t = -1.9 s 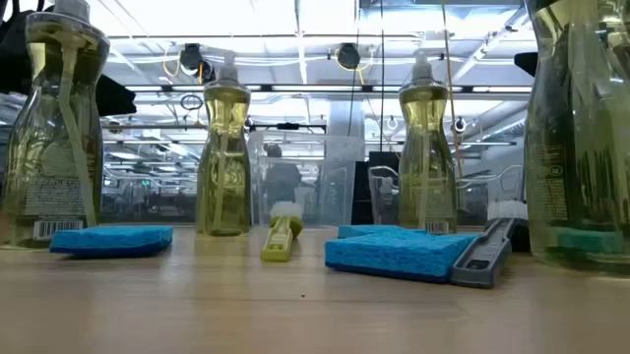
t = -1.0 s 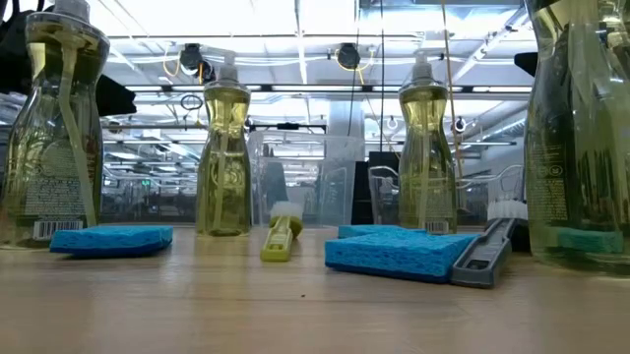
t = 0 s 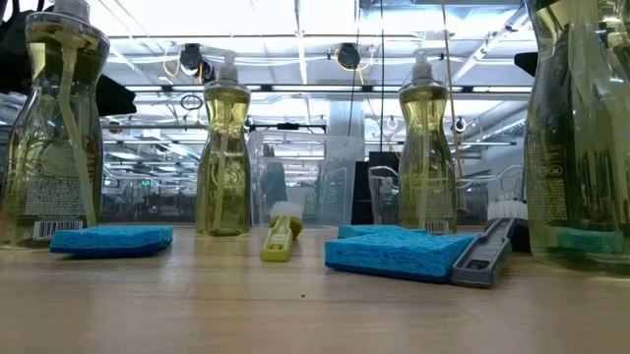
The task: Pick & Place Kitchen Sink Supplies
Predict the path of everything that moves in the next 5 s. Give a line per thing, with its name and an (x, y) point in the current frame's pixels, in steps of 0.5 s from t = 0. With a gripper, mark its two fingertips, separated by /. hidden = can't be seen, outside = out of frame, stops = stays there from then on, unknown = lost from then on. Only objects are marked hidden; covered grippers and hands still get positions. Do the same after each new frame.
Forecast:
robot's left gripper: (138, 107)/(133, 96) (138, 107)/(133, 96) (138, 107)/(133, 96) (138, 105)/(134, 92) (147, 53)/(141, 35) (148, 51)/(146, 36) (148, 52)/(146, 37) (148, 56)/(146, 32) (148, 59)/(145, 29) stops
robot's right gripper: (544, 65)/(520, 77) (544, 65)/(520, 77) (543, 38)/(520, 57) outside/(523, 9) (518, 6)/(507, 31) outside/(469, 5) outside/(456, 12) (451, 33)/(459, 51) (431, 63)/(443, 78) (407, 77)/(422, 91) (397, 85)/(408, 96)

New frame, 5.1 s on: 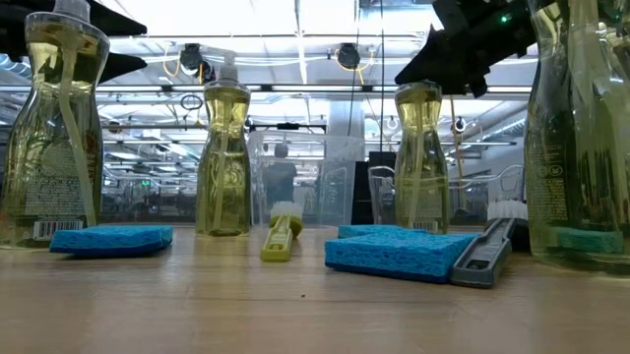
yellow soap pump bottle: (420, 150) (409, 139) (382, 75) (377, 36) (375, 21) (363, 11) (349, 4) (329, 5) (336, 4) (336, 5) (331, 9)
robot's left gripper: (148, 60)/(145, 27) (148, 58)/(145, 19) (150, 14)/outside outside outside outside outside outside outside outside outside
robot's right gripper: (397, 85)/(407, 95) (392, 67)/(396, 74) outside/(390, 10) outside outside outside outside outside outside outside outside

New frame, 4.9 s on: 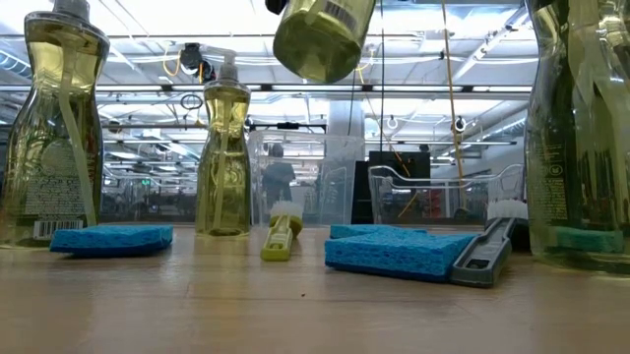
yellow soap pump bottle: (331, 9) (334, 9) (315, 21) (301, 46) (304, 109) (291, 125) (279, 141) (276, 149) (277, 154) (283, 155) (295, 151)
robot's left gripper: outside outside outside (304, 42)/(317, 37) (310, 96)/(322, 92) (284, 116)/(297, 114) (281, 127)/(295, 127) (274, 133)/(292, 133) (271, 135)/(293, 136) (273, 135)/(294, 136) (291, 130)/(312, 127)
robot's right gripper: outside outside outside/(445, 15) outside/(444, 14) (440, 6)/(435, 27) (437, 10)/(433, 30) stops

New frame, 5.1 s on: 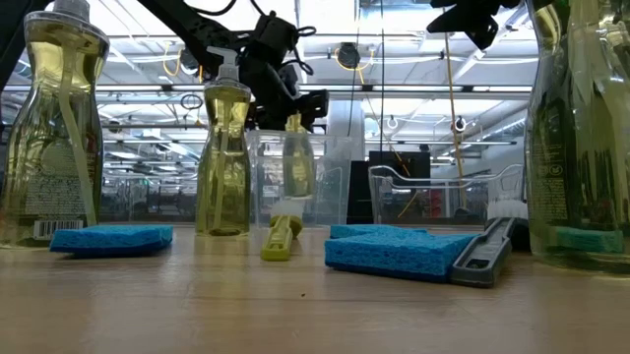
yellow soap pump bottle: (297, 149) (300, 161) (305, 166) stops
robot's left gripper: (293, 131)/(313, 128) (295, 143)/(316, 141) (299, 145)/(321, 142) (296, 135)/(326, 131) (290, 88)/(320, 87) (265, 24)/(297, 21) outside outside (266, 2)/outside (227, 35)/(257, 14) (192, 54)/(218, 29)
robot's right gripper: (433, 9)/(430, 29) (433, 8)/(429, 28) (433, 8)/(429, 28) (433, 8)/(429, 28) (433, 7)/(430, 28) (435, 9)/(431, 28) outside/(470, 15) (497, 7)/(485, 27) outside/(490, 22) stops

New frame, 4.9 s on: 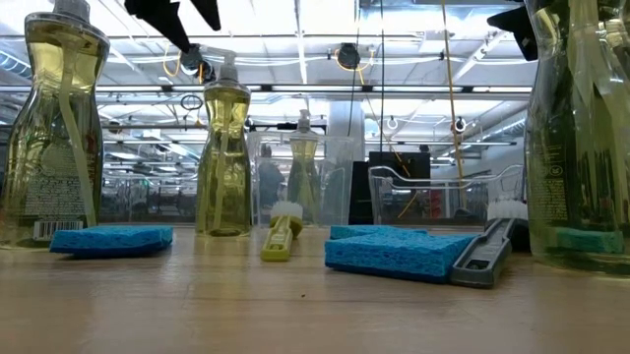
robot's left gripper: (192, 54)/(219, 30) (192, 54)/(216, 29) (172, 54)/(200, 42) (182, 48)/(208, 33) (195, 42)/(224, 20) (201, 43)/(230, 18) (199, 28)/(225, 3) (225, 8)/outside (248, 13)/outside (250, 23)/outside outside

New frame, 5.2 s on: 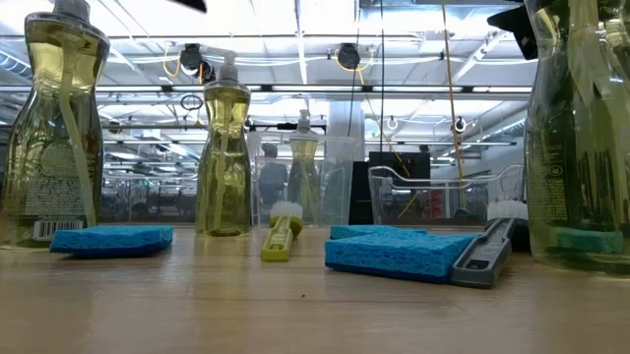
yellow soap pump bottle: (224, 150) (224, 150) (224, 150) (224, 150) (224, 150) (224, 151) (222, 151) (221, 151) (234, 126) (254, 67) (265, 26)
robot's left gripper: (209, 15)/outside (199, 41)/(226, 25) (207, 63)/(236, 52) (230, 90)/(258, 80) (232, 94)/(259, 82) (238, 82)/(267, 71) (232, 90)/(262, 81) (238, 90)/(252, 85) (249, 74)/(257, 70) outside outside

